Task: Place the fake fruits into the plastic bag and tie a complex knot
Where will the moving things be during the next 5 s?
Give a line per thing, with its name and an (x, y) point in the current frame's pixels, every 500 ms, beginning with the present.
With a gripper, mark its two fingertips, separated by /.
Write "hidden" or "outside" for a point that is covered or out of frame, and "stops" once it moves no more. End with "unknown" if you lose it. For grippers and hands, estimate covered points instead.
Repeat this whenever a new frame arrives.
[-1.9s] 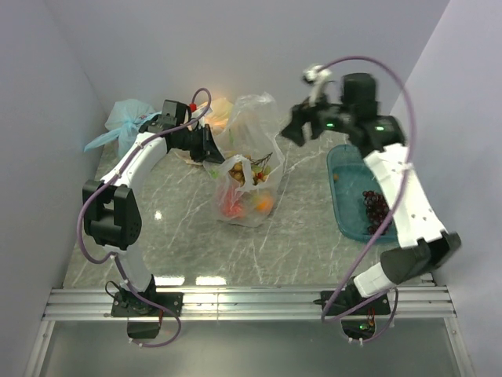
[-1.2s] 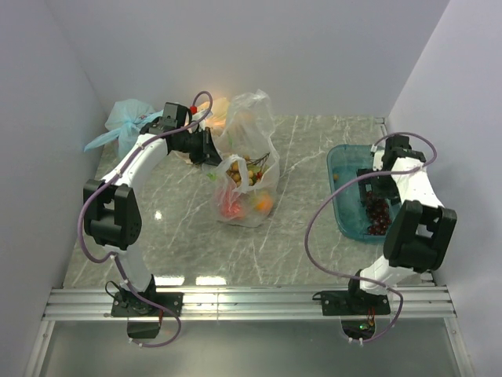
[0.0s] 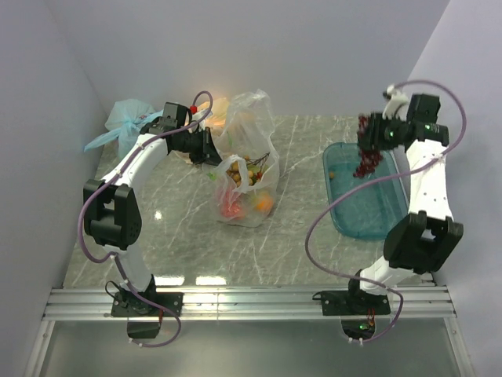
dark red grape bunch: (367, 147) (275, 116) (248, 147) (250, 158) (254, 160) stops
robot's right gripper: (357, 144)/(365, 144) (259, 112)/(266, 107) (235, 163)/(240, 158) (243, 147)/(249, 142) (239, 151)/(256, 133) (258, 139)/(275, 119) (338, 159)/(347, 158) (334, 172)/(342, 172) (329, 175)/(337, 175) (329, 177)/(335, 177) (329, 162)/(333, 162)

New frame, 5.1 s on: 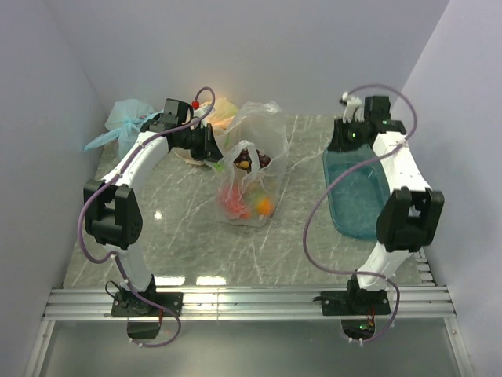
clear plastic bag: (252, 164) (252, 164) (251, 164) (251, 164) (250, 164) (248, 173) stops
dark red grape bunch: (253, 159) (253, 159) (253, 159) (252, 159) (252, 159) (260, 167) (266, 173) stops
small yellow-brown fruit: hidden hidden hidden (247, 171) (246, 171) (248, 181) (249, 188) stops
robot's left gripper: (225, 161)/(225, 161) (227, 162)/(227, 162) (226, 161)/(227, 161) (226, 162)/(229, 163) (228, 162)/(230, 163) (228, 148)/(230, 150) (201, 127)/(215, 137) (188, 129)/(201, 149) (204, 131)/(216, 157) (218, 135)/(228, 159) (224, 143)/(226, 147)
robot's right gripper: (327, 149)/(331, 149) (250, 144)/(254, 140) (255, 141)/(266, 128) (271, 125)/(284, 112) (266, 119)/(273, 112) (275, 150)/(275, 150) (277, 157)/(288, 152) (292, 134)/(309, 126) (283, 136)/(298, 128) (292, 140)/(309, 125) (293, 155)/(304, 129)

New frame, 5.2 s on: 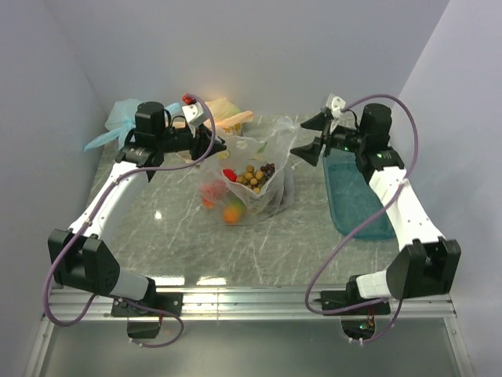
clear plastic bag: (248, 175) (247, 175) (246, 177) (245, 181) (243, 186) (242, 201) (242, 208) (242, 208) (242, 209) (242, 211) (242, 213)
dark red grape bunch: (266, 173) (266, 173) (266, 177) (267, 189) (267, 203) (269, 214) (270, 218) stops
robot's left gripper: (225, 142)/(227, 147) (226, 144)/(228, 147) (227, 145)/(228, 147) (208, 130)/(208, 130) (192, 131)/(192, 131) (192, 149)/(197, 153) (215, 98)/(230, 124) (252, 168)/(257, 183) (258, 182)/(260, 195) (265, 188)/(267, 198) (256, 201)/(256, 201)
robot's right gripper: (291, 149)/(300, 126) (282, 141)/(289, 121) (279, 133)/(287, 119) (297, 119)/(297, 119) (311, 134)/(311, 134) (297, 158)/(297, 158) (297, 156)/(297, 156) (295, 153)/(295, 153) (295, 145)/(295, 145) (296, 142)/(296, 142) (300, 169)/(316, 153)

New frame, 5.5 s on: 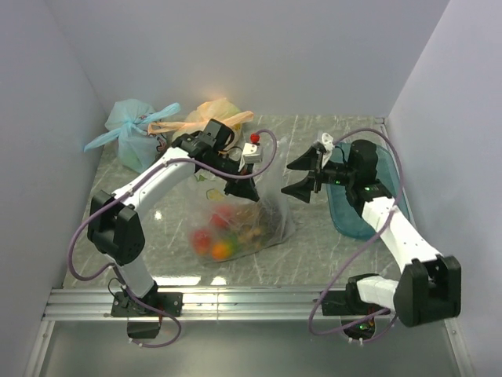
clear plastic bag: (242, 216) (242, 219) (243, 222) (243, 226) stops
dark red grape bunch: (268, 219) (268, 220) (268, 221) (268, 225) (268, 225) (268, 224) (268, 223) (269, 223) (270, 230) stops
robot's left gripper: (259, 199)/(259, 199) (259, 202)/(259, 202) (251, 205)/(251, 205) (253, 210)/(253, 210) (253, 211)/(253, 212) (254, 207)/(254, 208) (253, 205)/(253, 205) (253, 201)/(253, 201) (253, 210)/(253, 213) (207, 145)/(217, 173) (195, 197)/(202, 223)
robot's right gripper: (281, 189)/(286, 167) (262, 187)/(262, 182) (264, 188)/(264, 188) (266, 191)/(277, 184) (266, 191)/(269, 177) (259, 192)/(255, 179) (261, 196)/(261, 196) (265, 191)/(265, 191) (267, 201)/(267, 201) stops

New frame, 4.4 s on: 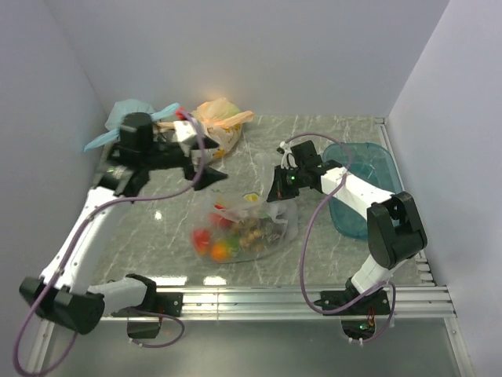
robot's left gripper: (220, 147)/(229, 175) (194, 191)/(201, 219) (204, 186)/(211, 210) (227, 190)/(225, 214) (220, 201)/(220, 224) (231, 206)/(231, 206) (230, 217)/(230, 217) (239, 216)/(239, 216) (249, 213)/(249, 214) (252, 213)/(253, 214) (249, 207)/(251, 216)
robot's right gripper: (268, 200)/(268, 200) (266, 203)/(266, 203) (264, 205)/(264, 205) (265, 203)/(265, 203) (265, 202)/(265, 202) (266, 202)/(266, 202) (264, 203)/(268, 201) (264, 193)/(264, 193) (255, 203)/(256, 203) (253, 207)/(255, 203) (253, 206)/(253, 206)

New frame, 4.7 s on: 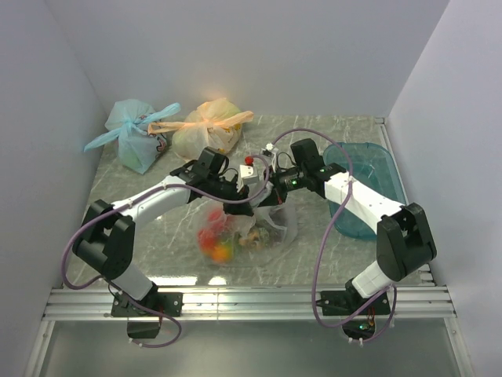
robot's left gripper: (253, 211)/(254, 214) (245, 200)/(247, 211) (252, 204)/(253, 208) (253, 196)/(253, 196) (255, 198)/(256, 201) (222, 142)/(237, 161) (235, 154)/(244, 169) (240, 164)/(245, 177) (244, 172)/(244, 174) (235, 199)/(235, 199) (254, 221)/(254, 221)
robot's right gripper: (253, 205)/(253, 205) (254, 208)/(254, 208) (254, 208)/(254, 208) (256, 214)/(257, 209) (254, 210)/(254, 210) (256, 208)/(256, 208) (255, 210)/(255, 210) (253, 211)/(253, 211) (252, 211)/(252, 211) (248, 200)/(248, 200) (248, 194)/(248, 194)

